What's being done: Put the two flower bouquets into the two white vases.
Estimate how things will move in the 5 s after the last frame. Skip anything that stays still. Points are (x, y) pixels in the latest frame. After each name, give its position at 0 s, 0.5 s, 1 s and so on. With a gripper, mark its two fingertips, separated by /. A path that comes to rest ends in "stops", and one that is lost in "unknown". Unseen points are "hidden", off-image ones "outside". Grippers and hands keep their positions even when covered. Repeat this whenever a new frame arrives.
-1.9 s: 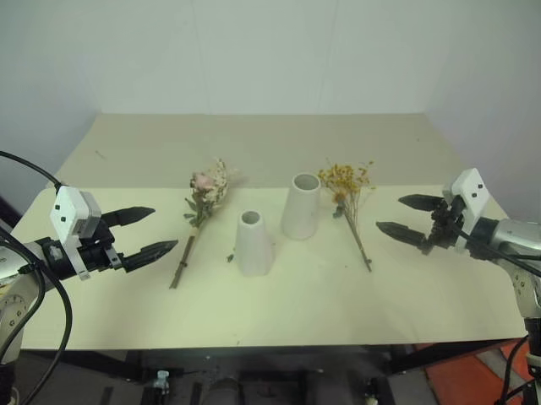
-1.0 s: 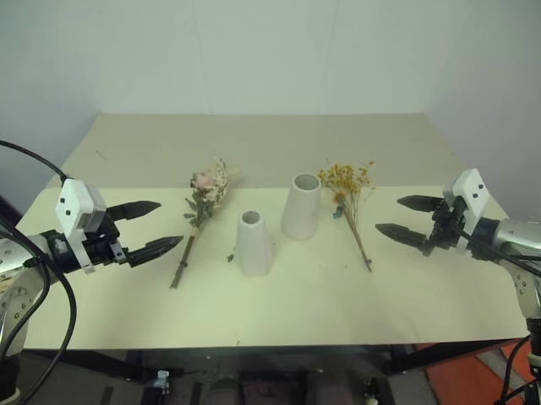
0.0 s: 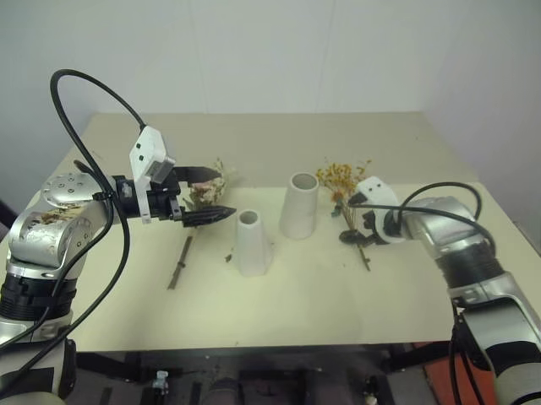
yellow flower bouquet: (349, 202) (345, 202) (391, 97) (370, 49) (316, 46) (299, 79) (282, 112) (286, 134) (292, 142) stops
left gripper: (221, 175)/(237, 209) (220, 175)/(234, 211) (218, 174)/(233, 210) (212, 147)/(230, 180) (211, 147)/(228, 179) (211, 151)/(227, 183) (211, 155)/(227, 187) (200, 168)/(216, 199) (184, 201)/(195, 215) (189, 235)/(194, 239) (189, 245)/(191, 249)
right gripper: (348, 232)/(340, 237) (345, 226)/(341, 230) (361, 145)/(358, 149) (345, 86)/(340, 88) (298, 96)/(292, 98) (295, 121)/(285, 125) (292, 145)/(277, 152) (332, 159)/(308, 176) (342, 177)/(328, 208) (332, 189)/(328, 227) (330, 190)/(327, 229)

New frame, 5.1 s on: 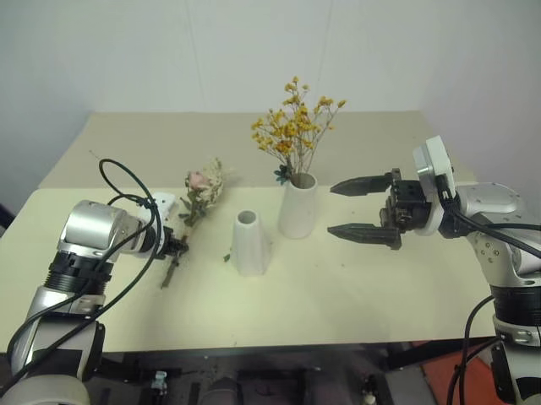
pink and white flower bouquet: (197, 209) (185, 100) (200, 46) (217, 46) (232, 59) (243, 70) (249, 83) (255, 98) (261, 109) (223, 129) (236, 153)
left gripper: (186, 245)/(188, 248) (184, 170)/(186, 174) (217, 133)/(221, 137) (239, 140)/(243, 144) (250, 149)/(253, 154) (258, 158)/(261, 162) (258, 171)/(262, 175) (257, 184)/(261, 188) (258, 193)/(263, 199) (240, 190)/(257, 213) (215, 203)/(235, 232)
right gripper: (330, 190)/(327, 229) (328, 192)/(325, 230) (325, 192)/(320, 230) (321, 189)/(315, 225) (320, 189)/(313, 226) stops

